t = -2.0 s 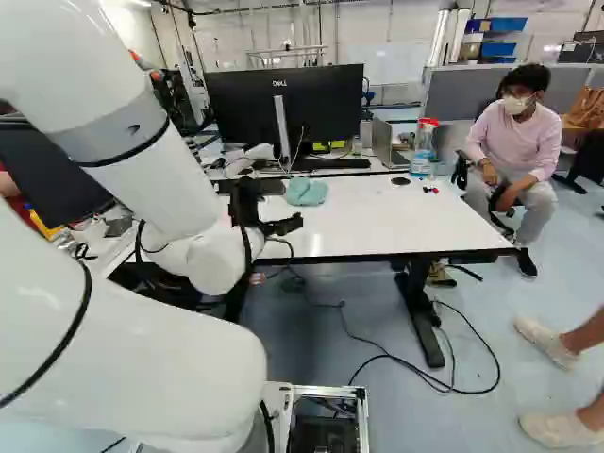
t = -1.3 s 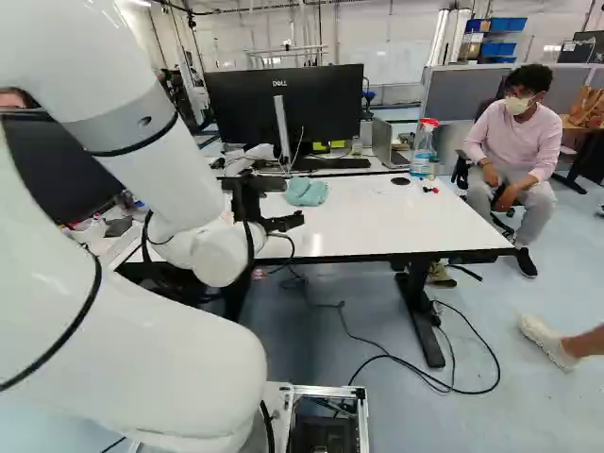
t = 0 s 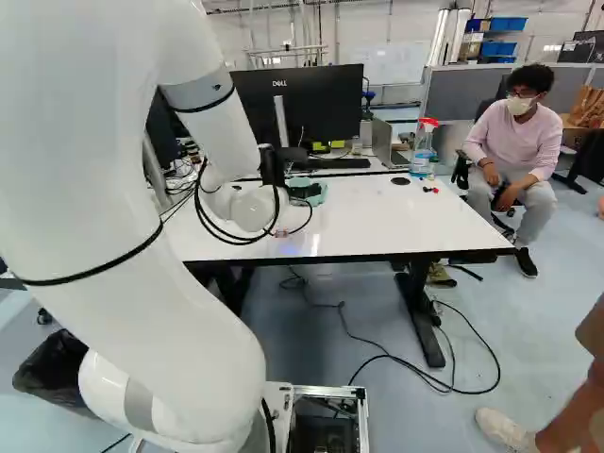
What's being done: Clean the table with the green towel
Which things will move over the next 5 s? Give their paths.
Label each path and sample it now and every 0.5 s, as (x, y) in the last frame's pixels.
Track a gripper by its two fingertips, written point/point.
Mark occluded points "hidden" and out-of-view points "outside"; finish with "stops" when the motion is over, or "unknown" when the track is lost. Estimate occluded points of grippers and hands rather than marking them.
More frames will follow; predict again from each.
robot's right gripper: (282, 187)/(318, 188) (287, 175)/(323, 176) (293, 177)/(327, 177) (296, 183)/(329, 184) (297, 188)/(328, 190) (298, 188)/(328, 189) (297, 190)/(328, 191) (298, 189)/(328, 190) (298, 190)/(328, 191) (303, 190)/(324, 191) (311, 191)/(316, 191)

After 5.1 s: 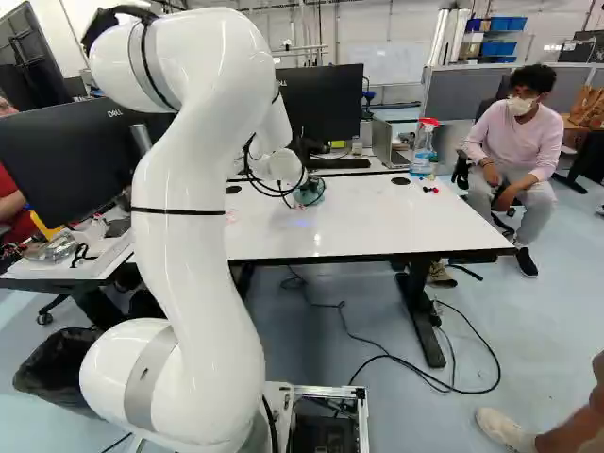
green towel: (308, 191) (299, 184) (289, 178) (277, 179) (267, 185) (256, 192) (247, 196) (243, 198) (243, 202) (244, 207) (244, 208)
robot's right gripper: (311, 190)/(316, 191) (304, 182)/(309, 182) (291, 174)/(297, 174) (279, 176)/(284, 176) (268, 184)/(274, 184) (259, 190)/(264, 190) (249, 193)/(255, 193) (246, 193)/(252, 192) (246, 198)/(252, 197) (247, 205)/(253, 205) (247, 207)/(253, 206)

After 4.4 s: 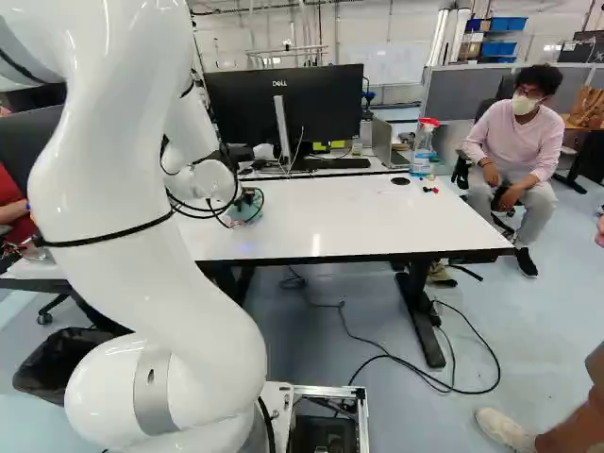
green towel: (243, 207) (244, 207) (244, 208) (243, 208) (240, 206) (233, 206) (223, 211) (223, 217) (234, 219) (241, 213) (235, 208)
robot's right gripper: (247, 204)/(252, 203) (247, 206)/(253, 205) (247, 209)/(253, 208) (248, 210)/(253, 209) (245, 207)/(250, 206) (234, 206)/(239, 205) (225, 212)/(231, 211) (224, 219)/(230, 218) (237, 219)/(243, 218) (244, 213)/(250, 212) (238, 209)/(244, 208)

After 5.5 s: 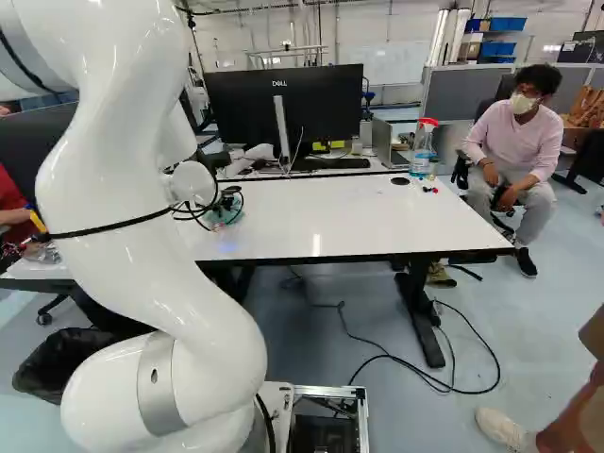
green towel: (224, 210) (219, 216) (223, 220) (235, 218) (245, 215) (245, 213) (245, 211) (244, 214) (242, 221) (237, 226) (237, 227)
robot's right gripper: (225, 210)/(231, 209) (218, 217)/(224, 216) (225, 221)/(232, 220) (240, 220)/(246, 219) (251, 213)/(256, 213) (250, 209)/(256, 208) (248, 206)/(254, 205) (247, 211)/(254, 210) (245, 218)/(251, 217) (240, 224)/(247, 223) (240, 226)/(247, 225)

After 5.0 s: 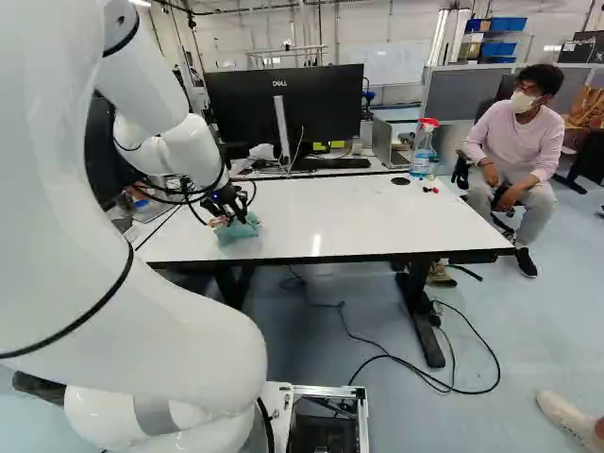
green towel: (237, 227) (250, 217) (264, 207) (280, 192) (295, 176) (309, 170) (321, 166) (332, 163) (344, 161) (345, 166) (346, 175)
robot's right gripper: (240, 226)/(247, 225) (251, 221)/(257, 220) (266, 202)/(273, 202) (282, 185)/(288, 185) (298, 174)/(304, 174) (312, 167)/(318, 167) (324, 163)/(330, 163) (337, 160)/(342, 160) (348, 158)/(354, 158) (350, 163)/(355, 163) (349, 172)/(354, 172)

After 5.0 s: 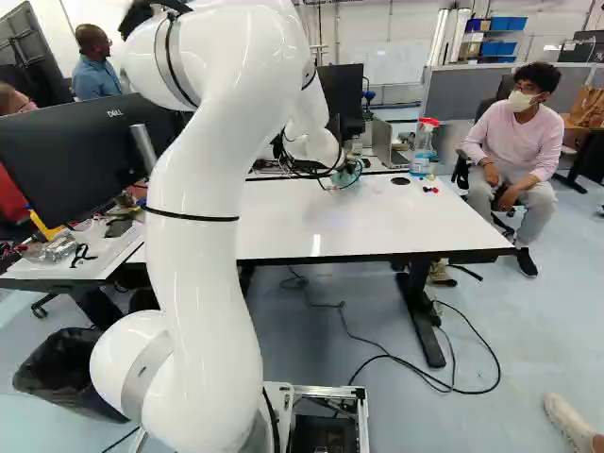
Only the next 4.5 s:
green towel: (346, 175) (346, 183) (345, 188) (345, 189) (348, 189) (351, 188) (354, 186) (359, 187) (365, 190) (371, 192)
robot's right gripper: (349, 172)/(354, 172) (349, 180)/(354, 181) (349, 184)/(354, 185) (348, 187)/(353, 188) (347, 191)/(352, 192) (347, 190)/(352, 191) (354, 187)/(360, 187) (366, 185)/(371, 186) (375, 188)/(380, 189) (375, 193)/(381, 194)

